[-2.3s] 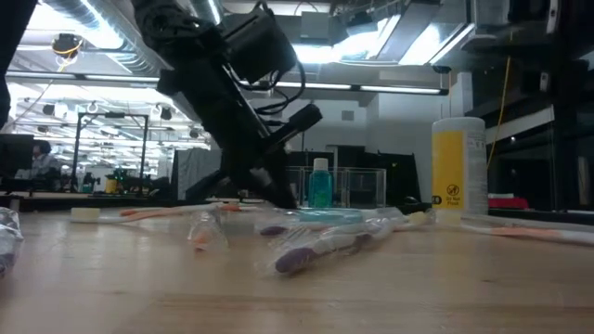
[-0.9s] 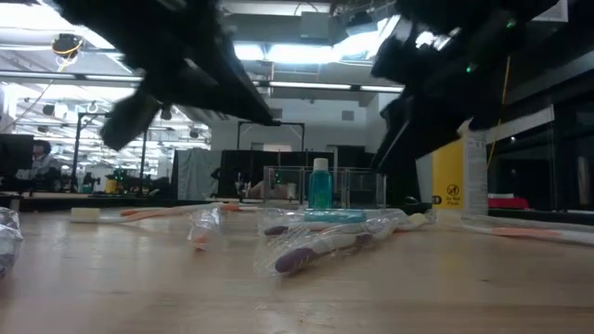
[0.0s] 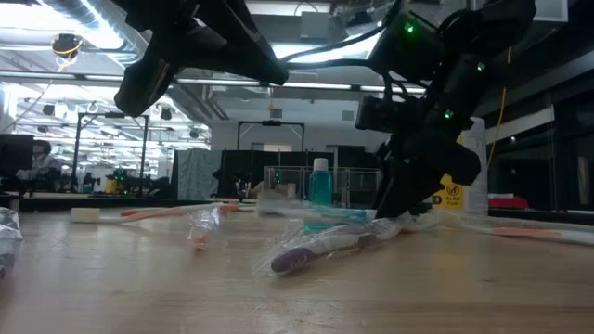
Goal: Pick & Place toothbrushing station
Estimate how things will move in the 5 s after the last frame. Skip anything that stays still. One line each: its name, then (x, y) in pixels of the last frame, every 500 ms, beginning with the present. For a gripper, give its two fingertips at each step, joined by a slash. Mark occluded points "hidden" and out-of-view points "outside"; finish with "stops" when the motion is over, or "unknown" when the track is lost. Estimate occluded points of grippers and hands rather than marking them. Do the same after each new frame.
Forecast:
teal mouthwash bottle: (336, 215) hidden hidden hidden (353, 1) hidden hidden hidden hidden hidden hidden
wrapped purple and white toothbrush: (329, 214) (327, 219) (326, 224) (325, 228) stops
robot's left gripper: (284, 79)/(285, 79) (276, 76)/(276, 75) (265, 86)/(266, 85) outside outside outside outside outside outside outside outside
robot's right gripper: (380, 225)/(375, 220) (385, 225)/(382, 223) (386, 129)/(382, 133) outside outside/(401, 13) outside/(355, 7) outside outside outside outside outside

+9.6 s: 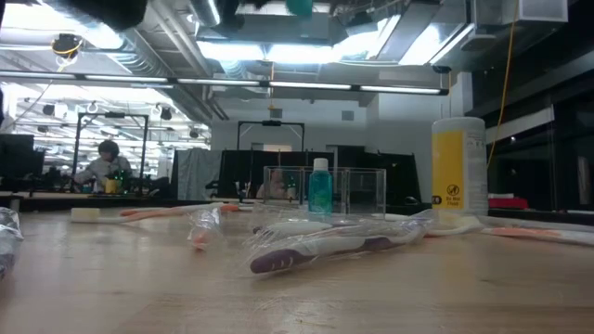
teal mouthwash bottle: (301, 0) (326, 8) (339, 6) (345, 23) (347, 40) (347, 44) (345, 46) (343, 51) (340, 55) stops
robot's left gripper: outside outside outside (361, 11)/outside (363, 22)/(372, 12) (361, 28)/(371, 17) (363, 32)/(373, 21) (359, 41)/(370, 31) (355, 45)/(365, 36) stops
robot's right gripper: outside outside outside outside/(379, 3) outside/(370, 23) (354, 3)/(361, 26) (353, 4)/(361, 26) (354, 10)/(361, 32) (354, 10)/(362, 33) (354, 16)/(362, 38) (354, 17)/(360, 37)

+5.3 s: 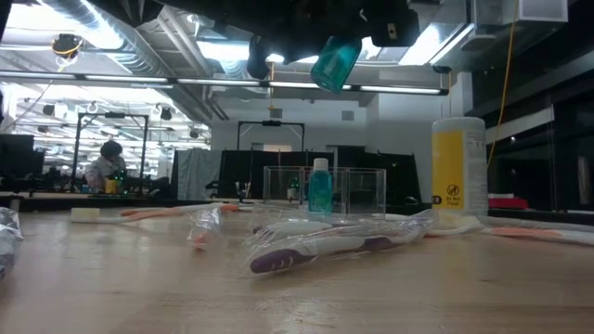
teal mouthwash bottle: (340, 57) (338, 58) (327, 64) (328, 71) (333, 78) (335, 76) (327, 106) (283, 208) (236, 218) stops
robot's left gripper: (355, 44)/(366, 34) (353, 47)/(363, 38) (338, 61)/(354, 50) (309, 101)/(333, 90) (306, 83)/(332, 66) (308, 63)/(329, 50) (320, 67)/(339, 53) (300, 66)/(319, 54) (226, 140)/(244, 129) (231, 181)/(257, 170) (226, 202)/(259, 191)
robot's right gripper: (351, 16)/(358, 37) (351, 16)/(357, 35) (349, 20)/(354, 34) (348, 24)/(353, 37) (349, 47)/(354, 58) (352, 44)/(356, 54) (344, 39)/(348, 50) (345, 44)/(346, 46) (352, 33)/(357, 49) (353, 28)/(358, 46) (355, 9)/(360, 31)

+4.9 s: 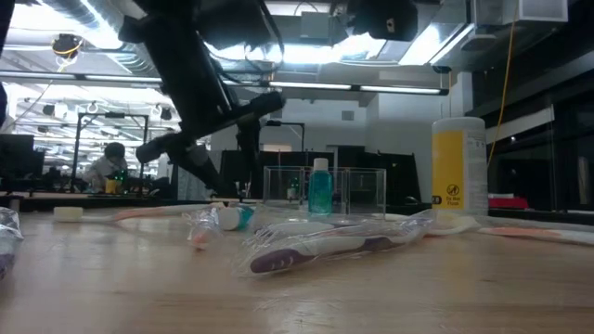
teal mouthwash bottle: (236, 218) (236, 218) (240, 218) (246, 218) (253, 217) (266, 164) (281, 97) (291, 46) (286, 22) (282, 12) (279, 4)
robot's left gripper: (226, 195)/(258, 184) (226, 224)/(260, 215) (226, 230)/(258, 221) (234, 229)/(258, 221) (249, 224)/(265, 218) (271, 187)/(285, 177) (276, 90)/(286, 78) (277, 59)/(283, 48) (268, 33)/(273, 21) (266, 26)/(269, 14) (268, 14)/(271, 1)
robot's right gripper: (353, 12)/(358, 33) (360, 2)/(364, 25) (361, 1)/(365, 24) (361, 0)/(365, 23) (361, 0)/(365, 23) (363, 4)/(367, 27) outside/(334, 3) outside/(321, 11) outside/(314, 13) outside/(305, 7) outside/(296, 1)

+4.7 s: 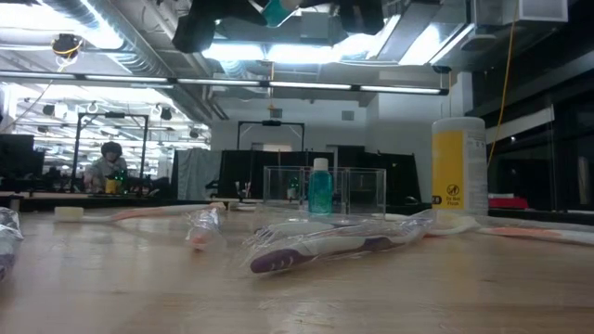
robot's left gripper: (265, 21)/(269, 9) (269, 11)/outside (269, 7)/outside (273, 2)/outside outside outside outside outside outside outside outside
robot's right gripper: outside/(303, 6) outside outside/(292, 3) outside outside outside outside outside outside outside outside

